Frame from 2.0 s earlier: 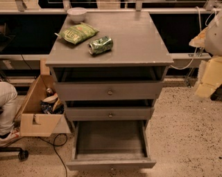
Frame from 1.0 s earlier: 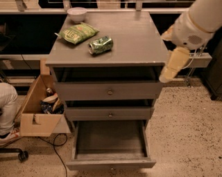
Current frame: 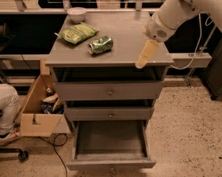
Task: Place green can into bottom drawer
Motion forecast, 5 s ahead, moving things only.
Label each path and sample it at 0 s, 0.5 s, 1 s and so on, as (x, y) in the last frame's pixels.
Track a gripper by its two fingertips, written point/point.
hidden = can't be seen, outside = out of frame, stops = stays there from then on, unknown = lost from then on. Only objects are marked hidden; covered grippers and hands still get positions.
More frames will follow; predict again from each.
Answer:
green can: (101, 46) (101, 46) (101, 46) (101, 46) (101, 46) (101, 46) (101, 46) (99, 48) (100, 46) (111, 41) (126, 43)
robot gripper: (138, 66)/(143, 31) (133, 64)/(135, 29) (122, 60)/(123, 27) (112, 58)/(112, 26) (104, 59)/(102, 29) (101, 59)/(98, 30) (97, 58)/(95, 36) (98, 56)/(97, 42) (99, 53)/(99, 40) (109, 48)/(110, 36) (123, 50)/(126, 38)

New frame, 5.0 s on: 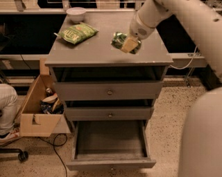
green can: (126, 43) (142, 58) (146, 67) (146, 76) (147, 97) (137, 118) (133, 125) (132, 129) (129, 134) (127, 139) (126, 142)
robot gripper: (123, 50)/(126, 38) (138, 65)/(142, 53) (142, 74)/(145, 61) (142, 83)/(145, 70) (143, 104)/(147, 92) (132, 124)/(137, 114) (129, 131)/(134, 121) (128, 134)/(133, 124) (126, 139)/(130, 130) (123, 143)/(128, 135) (122, 147)/(127, 139)

